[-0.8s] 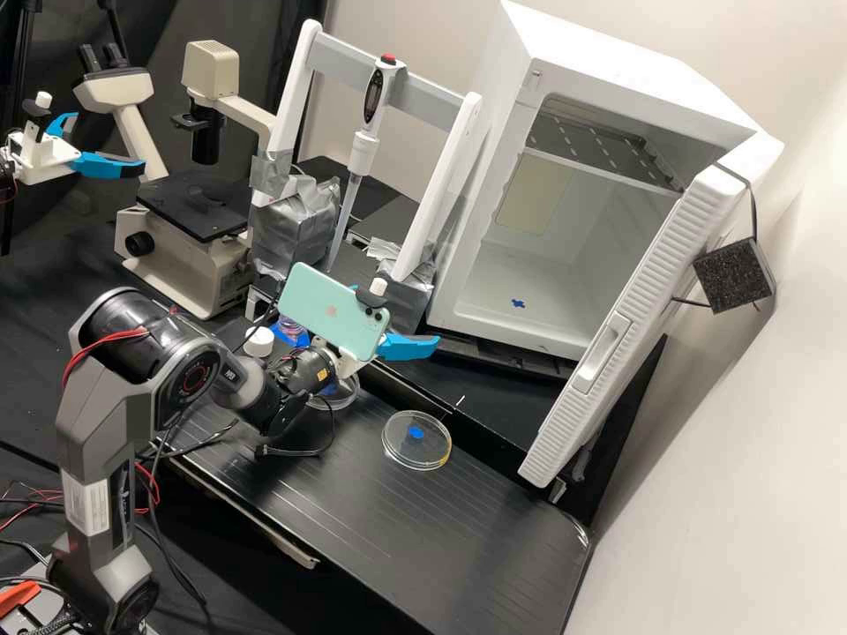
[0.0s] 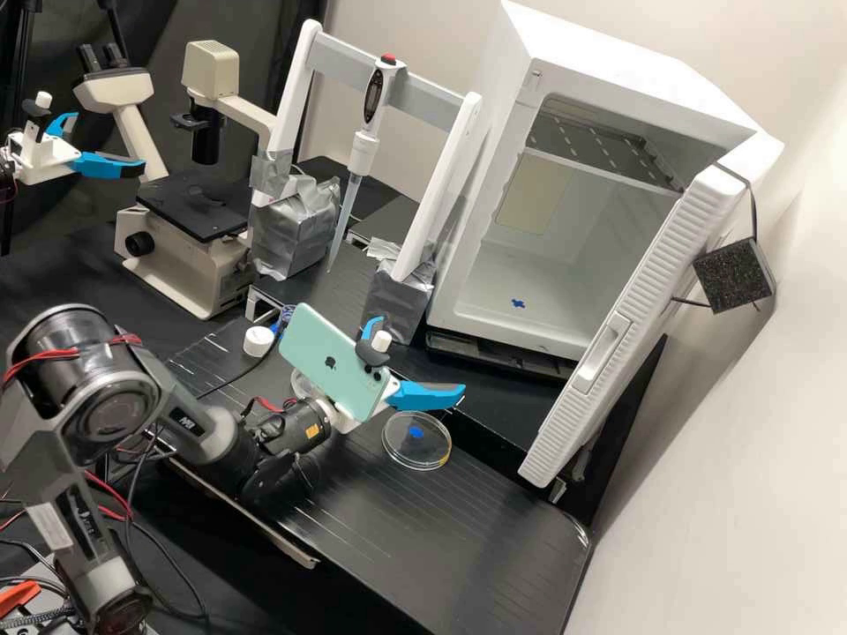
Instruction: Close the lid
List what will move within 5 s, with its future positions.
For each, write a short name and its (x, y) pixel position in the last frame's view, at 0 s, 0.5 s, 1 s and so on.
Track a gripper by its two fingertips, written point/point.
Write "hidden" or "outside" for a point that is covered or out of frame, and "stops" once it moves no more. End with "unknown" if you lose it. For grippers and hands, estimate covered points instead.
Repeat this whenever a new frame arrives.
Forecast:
clear petri dish lid with blue mark: (417, 439) (417, 439) (417, 439) (417, 439) (417, 439) (417, 438) (412, 426) (404, 405) (369, 369) (328, 338) (336, 365)
robot's right gripper: (453, 393)/(376, 325) (452, 453)/(377, 376) (441, 472)/(368, 394) (441, 476)/(368, 398) (440, 457)/(393, 408) (440, 457)/(394, 408) (440, 458)/(394, 408) (438, 451)/(391, 398) (387, 372)/(329, 331) (360, 345)/(299, 316) (368, 375)/(308, 348)

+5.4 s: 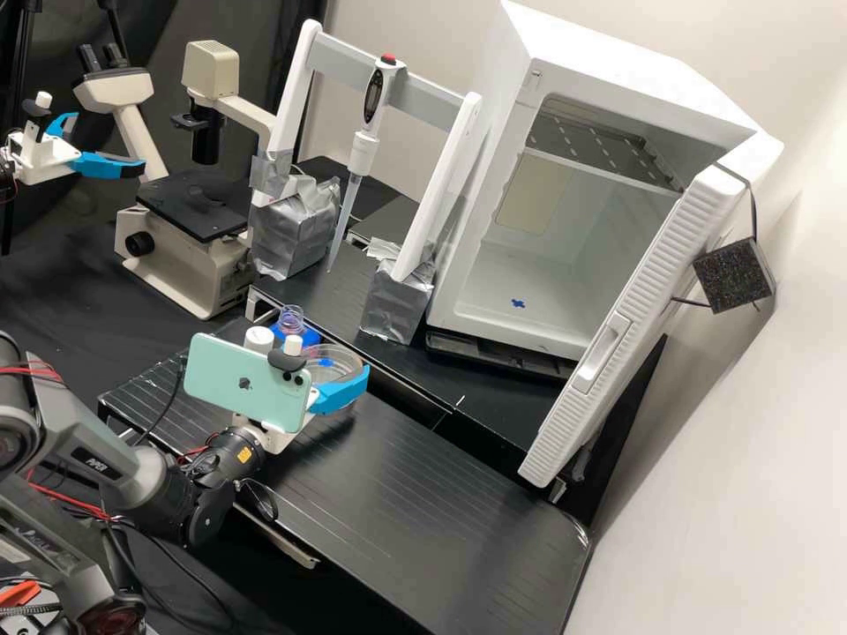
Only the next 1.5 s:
robot's right gripper: (362, 376)/(302, 350) (360, 386)/(298, 360) (374, 402)/(277, 360) (378, 374)/(280, 325)

